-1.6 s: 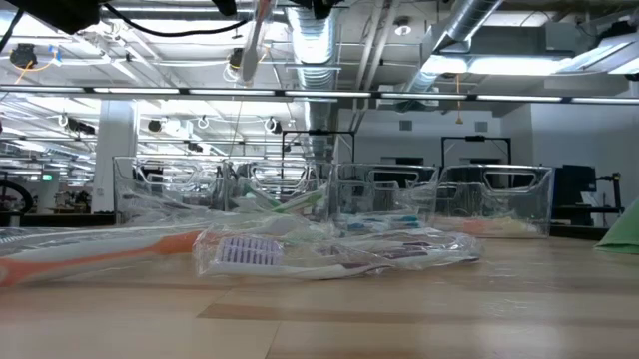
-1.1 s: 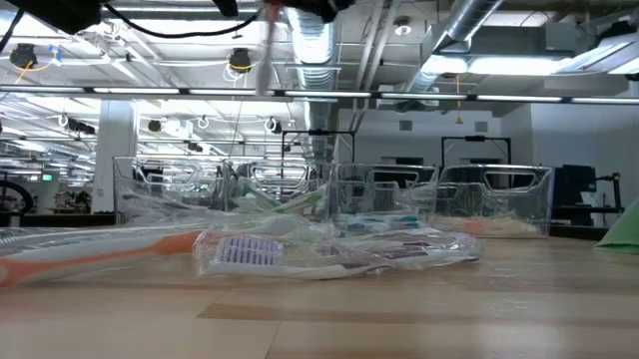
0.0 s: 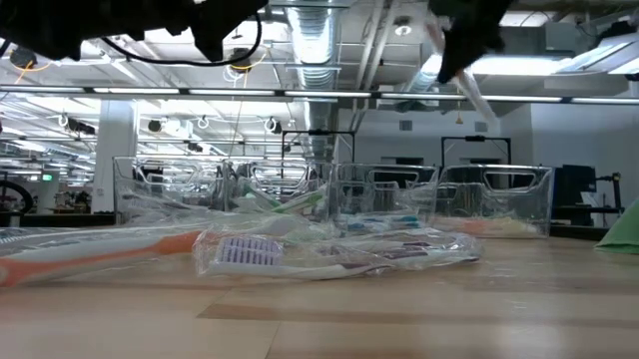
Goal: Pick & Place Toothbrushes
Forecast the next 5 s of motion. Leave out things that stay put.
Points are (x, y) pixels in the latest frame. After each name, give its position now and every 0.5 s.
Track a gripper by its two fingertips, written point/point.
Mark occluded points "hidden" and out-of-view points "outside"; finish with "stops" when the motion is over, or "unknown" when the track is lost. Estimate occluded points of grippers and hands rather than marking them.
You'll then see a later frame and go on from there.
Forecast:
wrapped light orange toothbrush: (460, 74) (461, 122) (462, 170) (462, 208) (462, 208) (465, 216) (467, 220) stops
wrapped dark purple toothbrush: (382, 244) (382, 244) (382, 244) (382, 244) (382, 244) (382, 244) (382, 244) (382, 244) (382, 244) (382, 165) (382, 85)
robot's left gripper: outside outside outside outside outside (261, 9)/outside (261, 12)/outside (260, 13)/outside (259, 17)/outside (253, 3)/outside (253, 3)/outside
robot's right gripper: (439, 83)/(439, 83) (439, 169)/(439, 169) (452, 198)/(457, 198) (446, 136)/(454, 139) (443, 70)/(438, 82) (444, 168)/(423, 169) (430, 231)/(410, 230) (418, 264)/(400, 261) (408, 265)/(406, 264) (445, 196)/(444, 196) (447, 61)/(446, 61)

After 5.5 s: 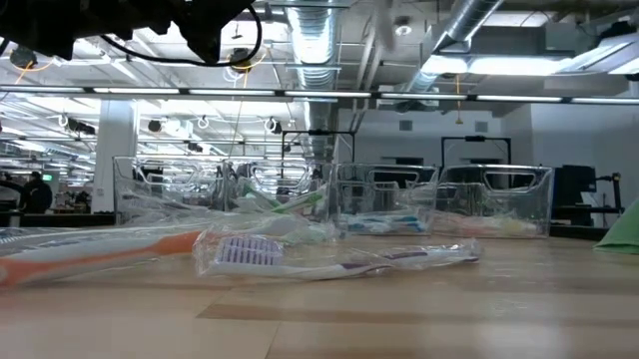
wrapped dark purple toothbrush: (382, 5) (349, 13) (315, 20) (310, 30) (291, 42) (231, 33) (192, 63) (186, 140) (181, 163) (183, 186) (183, 186)
robot's left gripper: outside outside outside outside outside outside (207, 48)/(208, 47) (206, 133)/(207, 133) (199, 153)/(205, 151) (194, 150)/(205, 148) (189, 108)/(195, 96)
robot's right gripper: outside outside outside outside/(290, 1) (320, 47)/(327, 49) (417, 21)/(427, 27) (423, 40)/(432, 46) (424, 41)/(432, 50) (427, 46)/(434, 53) stops

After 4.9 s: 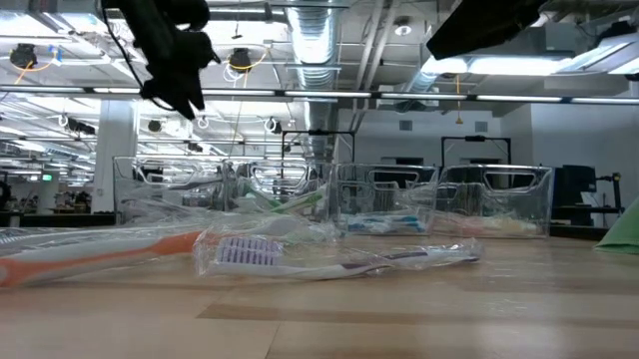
wrapped blue toothbrush: (85, 235) (85, 235) (85, 235) (85, 235) (85, 235) (87, 233) (97, 161) (197, 69) (248, 54) (261, 55) (267, 56)
robot's left gripper: (192, 119)/(200, 110) (137, 132)/(133, 112) (145, 164)/(137, 139) (144, 203)/(139, 189) (126, 249)/(125, 244) (126, 247)/(126, 247) (162, 150)/(162, 150) (236, 4)/(236, 4) outside (289, 0)/(289, 0) outside
robot's right gripper: (429, 47)/(434, 57) (431, 50)/(435, 59) (433, 49)/(435, 60) (433, 49)/(435, 60) (433, 49)/(435, 60) (432, 48)/(435, 60) (427, 84)/(430, 93) (306, 49)/(310, 66) (263, 26)/(272, 52) (250, 15)/(262, 39) (247, 19)/(258, 44)

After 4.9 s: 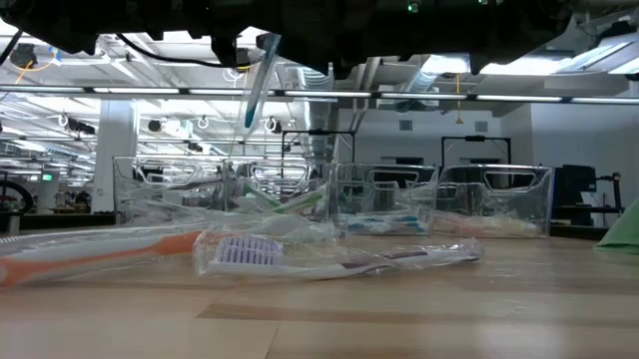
wrapped blue toothbrush: (267, 56) (268, 57) (275, 60) (277, 64) (288, 73) (326, 65) (380, 64) (385, 88) (383, 150) (382, 210) (380, 216)
robot's left gripper: outside outside outside outside outside (277, 31)/(268, 6) (270, 47)/(261, 20) (270, 47)/(261, 19) (268, 48)/(259, 20) (256, 71)/(244, 42) (250, 40)/(233, 12)
robot's right gripper: (247, 16)/(258, 41) (251, 30)/(256, 42) (254, 45)/(255, 47) (254, 49)/(255, 50) (257, 67)/(258, 68) (283, 87)/(283, 87) (371, 73)/(371, 74) (377, 101)/(379, 102) (369, 163)/(371, 164) (366, 177)/(374, 176) (399, 119)/(408, 122)

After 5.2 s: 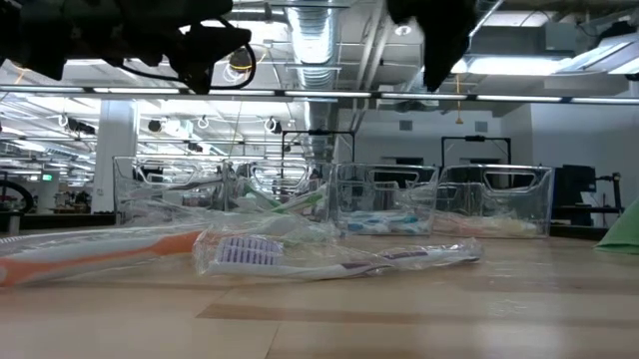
wrapped orange and white toothbrush: (135, 249) (135, 249) (135, 249) (135, 249) (135, 249) (135, 249) (135, 249) (135, 249) (135, 249) (129, 249) (121, 250)
robot's left gripper: (250, 35)/(233, 9) (249, 42)/(232, 16) (249, 46)/(233, 18) (248, 53)/(232, 25) (247, 55)/(231, 27) (247, 56)/(231, 28) (242, 75)/(224, 50) (239, 85)/(221, 61) (238, 87)/(221, 64) (238, 88)/(220, 65) (235, 95)/(217, 72)
robot's right gripper: (424, 90)/(428, 96) (489, 39)/(461, 52) (442, 52)/(420, 58) (372, 33)/(357, 52) (368, 91)/(349, 113) (280, 78)/(278, 97) (257, 104)/(263, 123) (243, 189)/(254, 192) (249, 199)/(261, 199) (241, 222)/(256, 221) (228, 256)/(249, 254)

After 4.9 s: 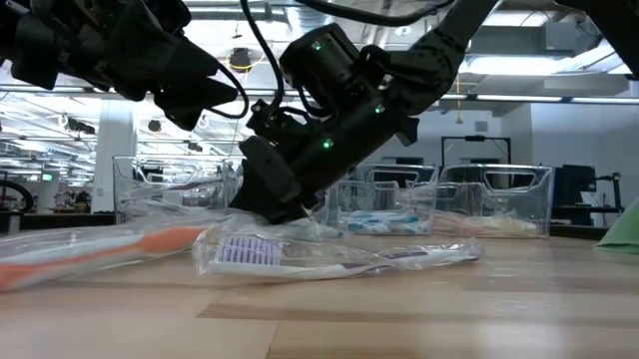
wrapped green toothbrush: (260, 230) (263, 230) (268, 227) (309, 160) (353, 112) (358, 48) hidden hidden hidden hidden (359, 2)
wrapped orange and white toothbrush: (120, 249) (131, 251) (139, 253) (160, 255) stops
wrapped purple and white toothbrush: (337, 260) (337, 260) (337, 260) (391, 274) (401, 276) stops
robot's left gripper: (235, 95)/(217, 72) (235, 96)/(218, 72) (235, 97)/(218, 72) (235, 97)/(218, 73) (235, 97)/(218, 73) (250, 53)/(235, 27) (261, 9)/outside outside outside outside outside
robot's right gripper: (227, 257)/(248, 254) (237, 259)/(255, 259) (246, 259)/(248, 259) (302, 178)/(302, 178) (356, 111)/(356, 111) (345, 62)/(345, 62) outside outside outside outside (304, 2)/(309, 6)

